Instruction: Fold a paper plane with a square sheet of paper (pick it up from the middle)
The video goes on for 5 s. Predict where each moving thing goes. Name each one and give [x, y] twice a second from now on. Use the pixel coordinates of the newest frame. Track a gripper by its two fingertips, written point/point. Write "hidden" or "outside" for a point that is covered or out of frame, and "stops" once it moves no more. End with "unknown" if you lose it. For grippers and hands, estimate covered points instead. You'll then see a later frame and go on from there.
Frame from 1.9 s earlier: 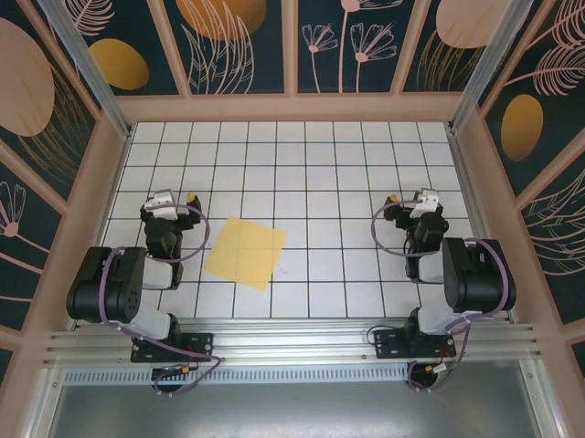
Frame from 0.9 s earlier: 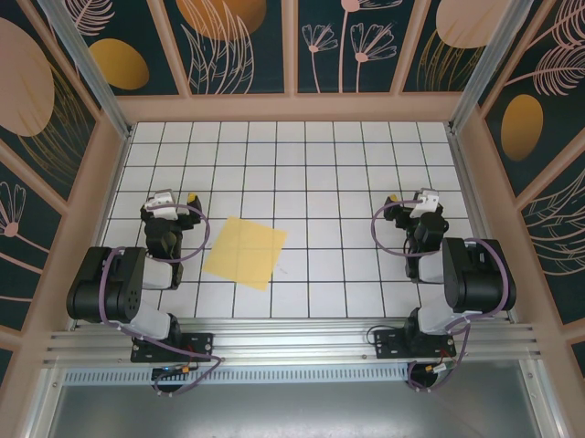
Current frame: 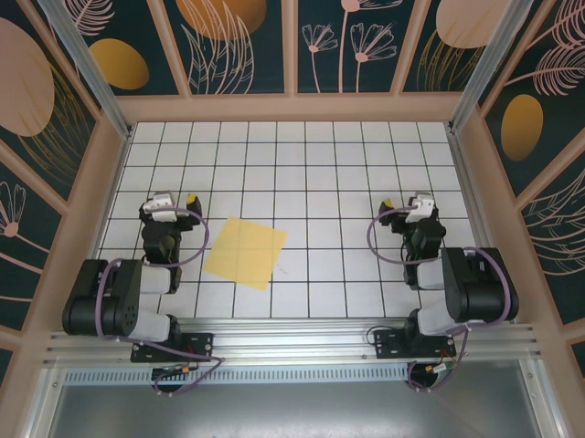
yellow square sheet of paper: [245, 253] [245, 253] [245, 253] [245, 253] [245, 253] [275, 245] [302, 230] [309, 228] [312, 231] stops
robot's left gripper: [157, 199]/[190, 195] [138, 197]/[171, 186] [146, 207]/[169, 191] [174, 222]/[195, 207] [175, 225]/[197, 210] [187, 224]/[208, 211] [203, 228]/[221, 217] [203, 214]/[224, 202] [194, 205]/[217, 195] [202, 203]/[221, 190] [222, 217]/[241, 206]
robot's right gripper: [389, 199]/[420, 201] [381, 179]/[408, 189] [315, 207]/[335, 215] [250, 230]/[266, 232] [236, 261]/[253, 261] [262, 255]/[278, 255] [303, 230]/[320, 231] [273, 219]/[288, 222] [273, 239]/[288, 242] [279, 210]/[310, 215] [301, 212]/[324, 218]

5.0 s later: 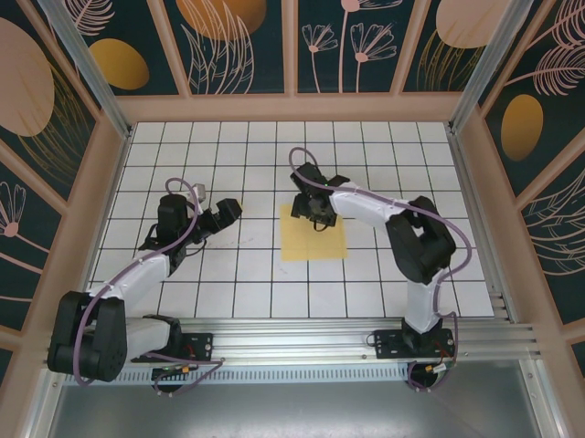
robot's left gripper: [222, 217]/[241, 206] [228, 218]/[247, 209] [229, 219]/[249, 211] [230, 219]/[250, 211] stops
robot's right gripper: [301, 212]/[324, 217] [299, 221]/[325, 223] [299, 228]/[324, 227] [296, 228]/[321, 228] [297, 229]/[322, 228] [300, 229]/[321, 228] [297, 227]/[320, 226] [295, 229]/[322, 228] [298, 229]/[321, 228] [299, 228]/[319, 227] [301, 225]/[312, 225]

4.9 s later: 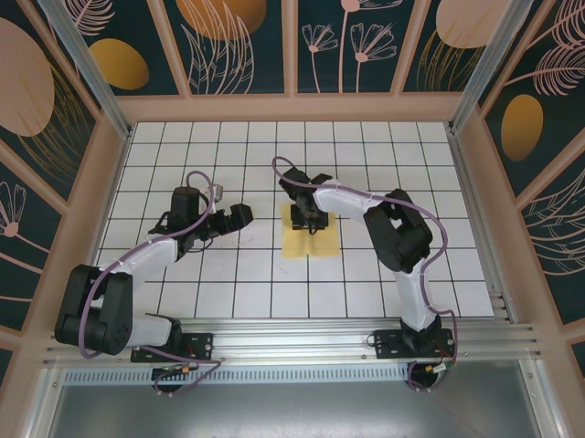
yellow square sheet of paper: [310, 230] [286, 215] [290, 227] [296, 229] [302, 232] stops
robot's left gripper: [233, 222]/[253, 215] [232, 222]/[252, 214] [235, 215]/[254, 208] [251, 217]/[270, 211] [261, 216]/[280, 209] [266, 215]/[285, 209] [257, 210]/[278, 203] [257, 210]/[278, 203] [257, 211]/[278, 204] [260, 212]/[279, 205] [284, 220]/[284, 220]
robot's right gripper: [302, 226]/[314, 226] [286, 208]/[295, 210] [292, 222]/[301, 227] [299, 220]/[314, 228] [308, 227]/[326, 234] stops

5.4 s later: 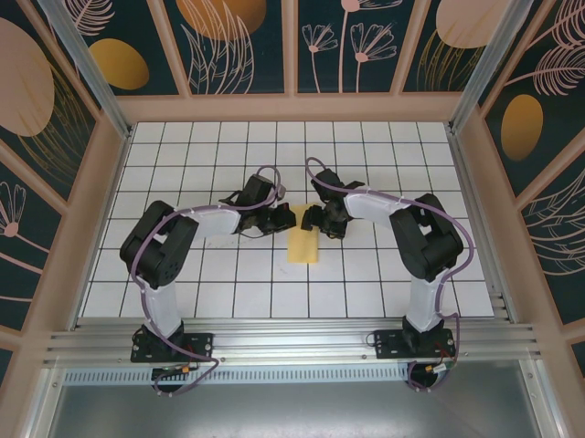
robot's right gripper: [309, 230]/[330, 236] [309, 231]/[330, 236] [308, 224]/[328, 230] [312, 217]/[312, 217] [308, 227]/[308, 227] [315, 237]/[315, 238] [314, 236]/[314, 237] [314, 245]/[315, 245] [312, 244]/[312, 244] [311, 250]/[312, 250] [312, 257]/[312, 258]

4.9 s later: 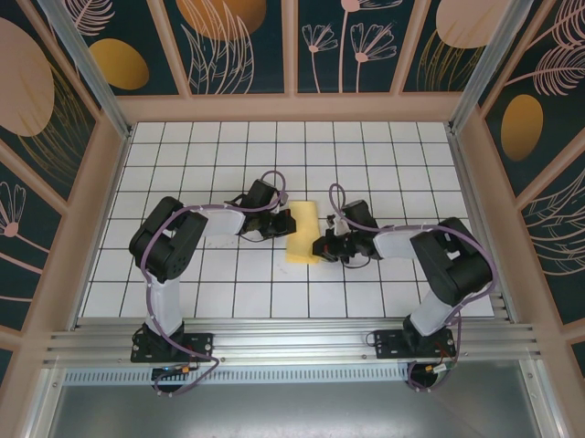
robot's right gripper: [311, 253]/[311, 253] [312, 256]/[313, 256] [312, 259]/[312, 260] [313, 230]/[313, 230] [315, 234]/[315, 234] [314, 222]/[314, 222] [314, 223]/[315, 223] [314, 218]/[314, 218] [315, 208]/[316, 208] stops

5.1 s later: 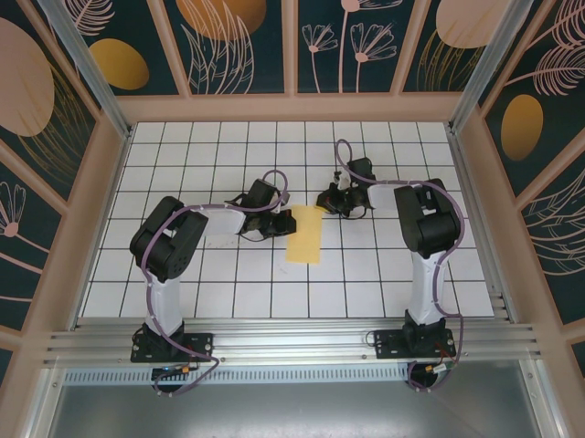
robot's left gripper: [295, 230]/[295, 230] [295, 230]/[295, 230] [295, 230]/[295, 230] [288, 220]/[294, 219] [276, 226]/[287, 224] [278, 234]/[290, 229] [281, 235]/[292, 230] [281, 235]/[292, 231] [282, 235]/[293, 230] [284, 235]/[295, 231] [283, 243]/[292, 238]
robot's right gripper: [316, 205]/[316, 206] [318, 204]/[318, 204] [322, 201]/[323, 201] [333, 198]/[335, 200] [324, 225]/[330, 228] [316, 233]/[322, 237] stops

